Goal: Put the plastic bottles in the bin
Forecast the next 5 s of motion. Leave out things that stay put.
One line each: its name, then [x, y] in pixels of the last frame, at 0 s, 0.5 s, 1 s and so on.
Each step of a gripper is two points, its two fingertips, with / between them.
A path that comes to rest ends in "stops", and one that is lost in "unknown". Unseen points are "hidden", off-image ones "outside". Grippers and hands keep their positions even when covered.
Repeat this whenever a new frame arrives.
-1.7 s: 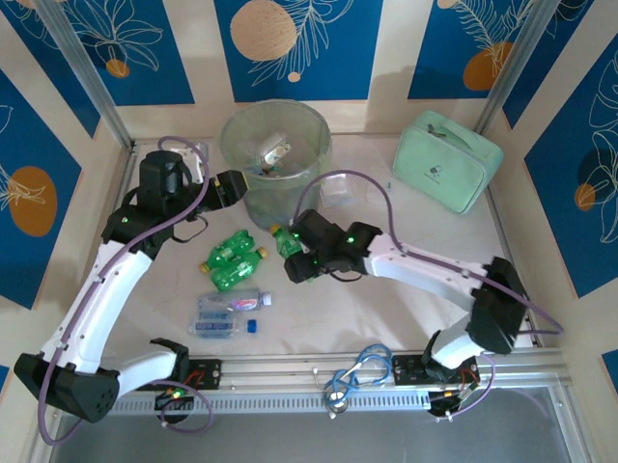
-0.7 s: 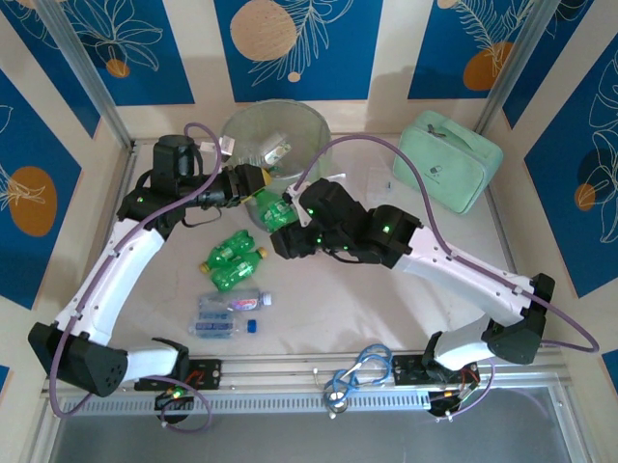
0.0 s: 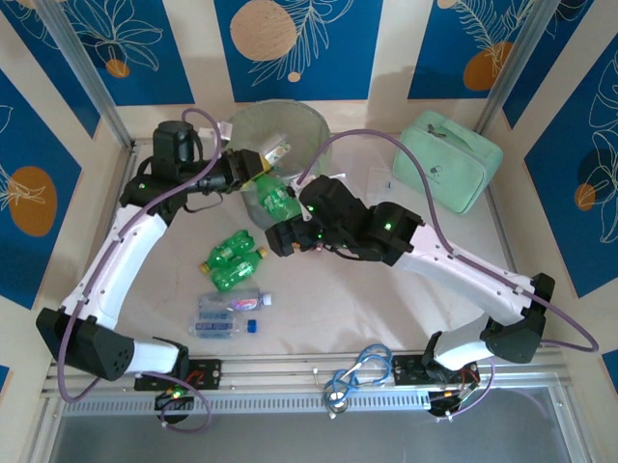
green bottle with yellow cap: [276, 198] [267, 145] [261, 113] hidden hidden hidden hidden hidden hidden hidden hidden
bottle with orange-red label: [300, 239] [300, 239] [300, 239] [300, 239] [300, 239] [300, 239] [300, 239] [295, 247] [290, 254] [286, 261] [284, 262]
robot's left gripper: [262, 169]/[267, 165] [228, 116]/[232, 108] [239, 82]/[243, 74] [253, 99]/[266, 81] [231, 106]/[246, 93] [220, 193]/[232, 184] [223, 213]/[234, 204] stops
robot's right gripper: [276, 232]/[312, 214] [339, 209]/[376, 204] [332, 217]/[367, 215] [332, 217]/[367, 215] [329, 226]/[360, 232] [327, 233]/[346, 246] [325, 227]/[336, 239] [320, 219]/[328, 229] [308, 236]/[317, 245] [291, 250]/[318, 259] [277, 264]/[306, 263]

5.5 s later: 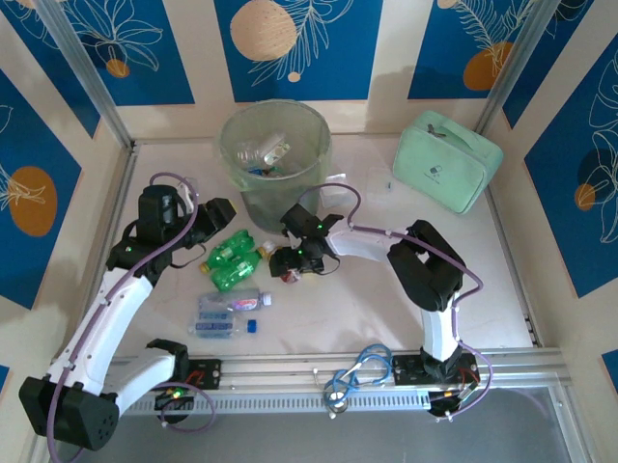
bottle with orange-red label: [283, 262] [282, 258] [291, 246] [301, 233] [306, 224] [304, 200] [306, 177] [308, 173] [308, 171] [303, 147] [292, 132]
robot's left gripper: [224, 217]/[234, 208] [223, 217]/[234, 207] [243, 188]/[256, 178] [280, 197]/[291, 191] [288, 202]/[295, 199] [281, 184]/[285, 180] [282, 153]/[282, 149] [286, 152]/[284, 148] [288, 154]/[287, 150] [218, 150]/[223, 128] [193, 194]/[214, 175]
robot's right gripper: [278, 274]/[302, 270] [282, 275]/[300, 270] [293, 263]/[312, 253] [310, 247]/[331, 234] [305, 244]/[326, 231] [307, 235]/[344, 218] [332, 187]/[350, 194] [324, 180]/[333, 188] [324, 179]/[331, 185] [317, 149]/[328, 157] [294, 121]/[310, 129]

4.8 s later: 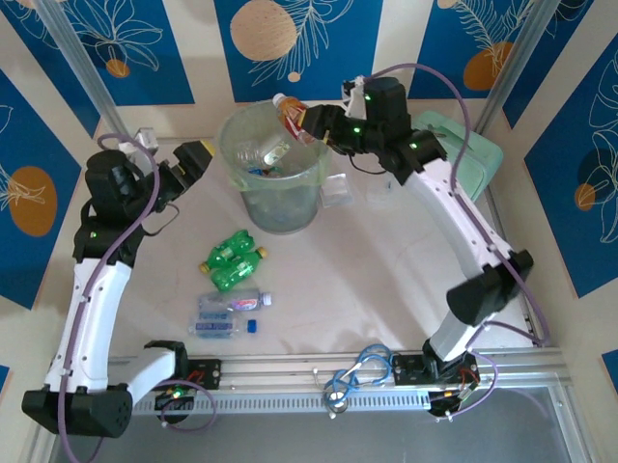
bottle with orange-red label: [295, 119] [287, 151] hidden hidden [282, 171] stops
green bottle with yellow cap: [229, 251] [229, 251] [229, 251] [229, 251] [229, 251] [229, 251] [232, 248] [234, 246] [235, 246] [235, 245] [232, 230]
robot's left gripper: [193, 167]/[211, 149] [193, 210]/[215, 191] [189, 222]/[210, 202] [190, 260]/[208, 240] [195, 278]/[206, 257] [200, 279]/[206, 258] [206, 275]/[209, 257] [208, 271]/[210, 249] [208, 260]/[210, 241] [209, 255]/[210, 241] [207, 238]/[208, 229]
robot's right gripper: [302, 123]/[316, 132] [282, 129]/[307, 135] [273, 142]/[307, 142] [277, 221]/[308, 210] [288, 257]/[318, 249] [285, 254]/[315, 247] [283, 253]/[313, 246] stops

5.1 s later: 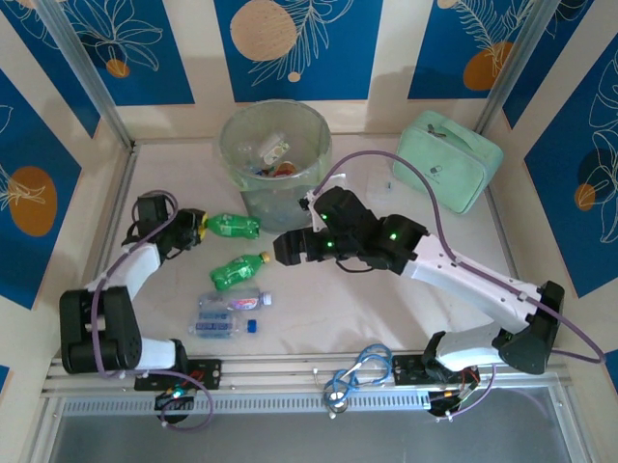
green bottle with yellow cap: [231, 226] [219, 185] [257, 157] [285, 164] [285, 161] [286, 130] [297, 138] [304, 159] stops
green bottle with yellow cap: [238, 271] [238, 271] [238, 271] [238, 271] [238, 271] [238, 271] [238, 271] [238, 271] [238, 271] [239, 265] [240, 256]
clear bottle with white cap: [234, 301] [234, 301] [234, 301] [234, 301] [234, 301] [234, 301] [234, 301] [234, 301] [234, 301] [236, 294] [240, 282]
clear bottle with blue cap: [221, 325] [221, 325] [221, 325] [221, 325] [221, 325] [221, 325] [221, 325] [221, 325] [221, 325] [236, 321] [261, 315]
robot's left gripper: [203, 228]/[204, 218] [174, 171]/[176, 162] [234, 134]/[237, 126] [267, 132]/[268, 126] [271, 130]/[271, 124] [240, 129]/[242, 105] [194, 192]/[213, 172] [180, 247]/[201, 224] [179, 302]/[196, 278] [180, 321]/[198, 293] [192, 330]/[208, 303]
robot's right gripper: [279, 249]/[309, 241] [293, 214]/[321, 210] [311, 184]/[336, 185] [291, 180]/[312, 181] [289, 177]/[303, 177] [293, 150]/[308, 152] [289, 120]/[309, 123] [292, 137]/[323, 138] [281, 231]/[309, 215] [281, 282]/[308, 264] [280, 272]/[307, 257]

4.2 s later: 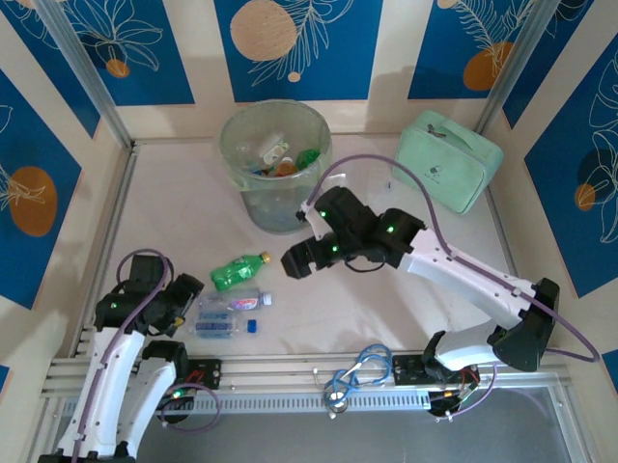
green bottle with yellow cap: [238, 271] [239, 262] [240, 252] [240, 243] [242, 237] stops
clear bottle with white cap: [234, 301] [238, 289] [241, 278] [245, 266] [246, 263] stops
clear bottle with blue cap: [221, 325] [246, 319] [271, 312] [296, 306] [323, 326] [345, 340] [346, 334] [348, 327] [343, 286] [330, 192] [310, 137]
robot's left gripper: [180, 317]/[198, 291] [182, 322]/[197, 295] [199, 327]/[215, 301] [225, 299]/[241, 276] [222, 278]/[241, 257] [215, 260]/[235, 239] [209, 261]/[228, 239] [210, 260]/[228, 239] [211, 243]/[230, 223] [234, 202]/[246, 187] [209, 221]/[227, 203]
robot's right gripper: [288, 264]/[315, 249] [278, 282]/[305, 265] [283, 266]/[311, 252] [284, 262]/[312, 250] [289, 266]/[317, 255] [312, 326]/[341, 307] [322, 338]/[349, 317] [328, 324]/[348, 310] [326, 287]/[346, 278] [336, 173]/[352, 178] [318, 89]/[328, 103]

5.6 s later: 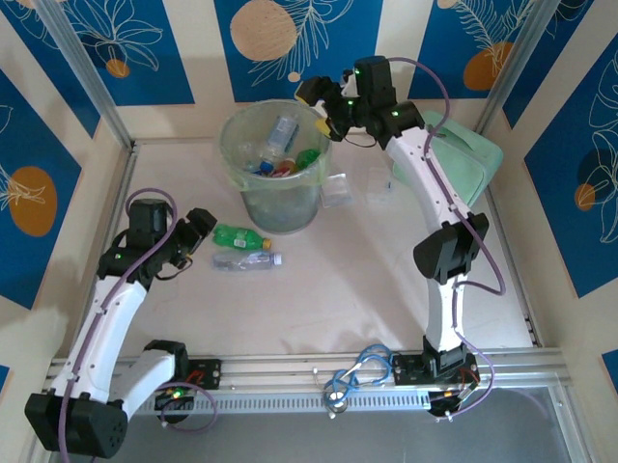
green bottle with yellow cap: [240, 237] [240, 237] [240, 237] [240, 237] [240, 237] [242, 238] [243, 227] [239, 214] [241, 146] [264, 129] [285, 129]
robot's left gripper: [193, 246]/[211, 222] [198, 264]/[214, 240] [202, 261]/[213, 237] [204, 245]/[215, 220] [217, 248]/[230, 223] [222, 249]/[233, 229] [224, 235]/[232, 218] [216, 215]/[226, 199] [209, 128]/[220, 114] [242, 112]/[255, 98] [260, 125]/[283, 108]
robot's right gripper: [299, 97]/[317, 122] [303, 127]/[327, 143] [300, 212]/[328, 213] [302, 223]/[331, 223] [300, 225]/[330, 224] [302, 227]/[332, 226] [309, 224]/[339, 223] [297, 224]/[326, 221] [300, 218]/[329, 214] [300, 226]/[329, 220] [314, 227]/[343, 222]

